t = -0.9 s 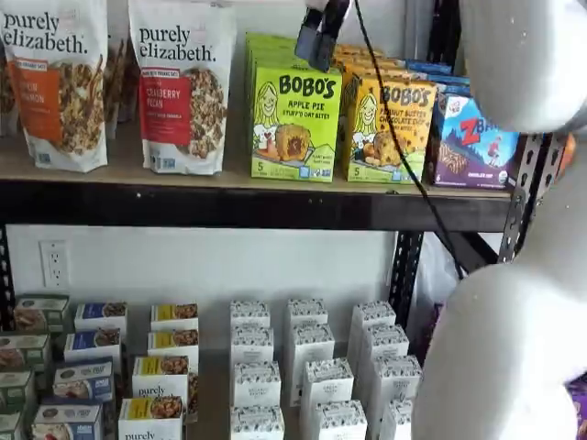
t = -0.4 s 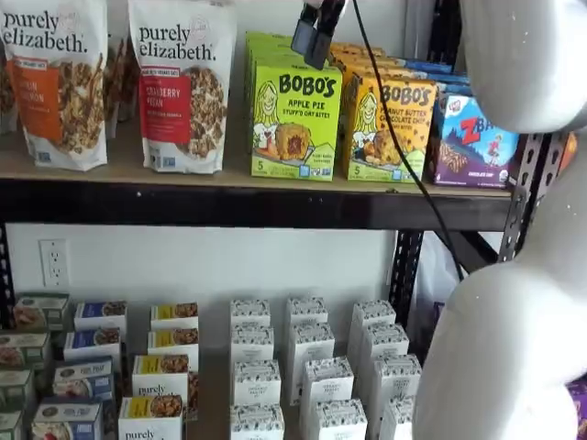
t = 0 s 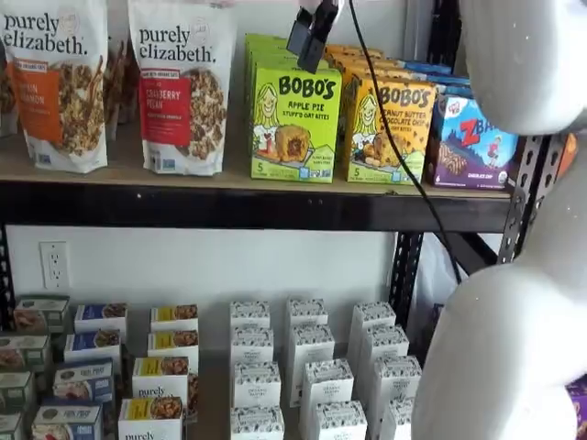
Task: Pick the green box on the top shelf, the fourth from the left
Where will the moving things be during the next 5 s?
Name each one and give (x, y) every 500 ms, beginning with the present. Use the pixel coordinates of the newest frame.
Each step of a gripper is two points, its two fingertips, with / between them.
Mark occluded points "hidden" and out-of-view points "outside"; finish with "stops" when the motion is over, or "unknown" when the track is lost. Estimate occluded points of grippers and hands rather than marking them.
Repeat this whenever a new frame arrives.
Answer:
robot gripper: (307, 71)/(293, 51) (305, 71)/(294, 51) (307, 81)/(296, 59) (310, 91)/(299, 66) (309, 99)/(300, 67) (308, 105)/(301, 70) (305, 109)/(301, 75) (304, 108)/(299, 82) (303, 107)/(297, 90) (300, 104)/(295, 89) (297, 102)/(293, 86)

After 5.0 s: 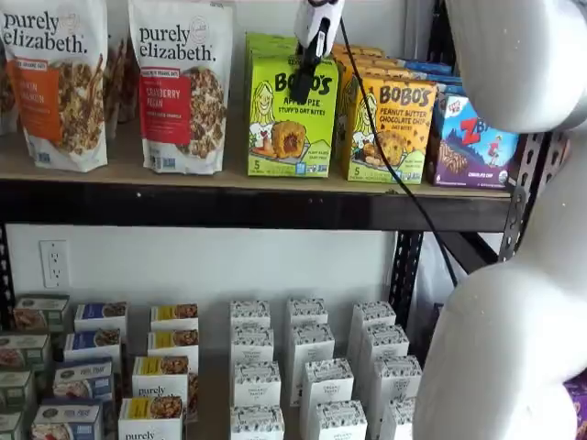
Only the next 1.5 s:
green Bobo's apple pie box: (292, 116) (293, 113) (302, 111) (322, 112)
robot gripper: (297, 102)/(293, 86) (299, 97)/(294, 82) (308, 94)/(303, 79) (328, 94)/(321, 78)

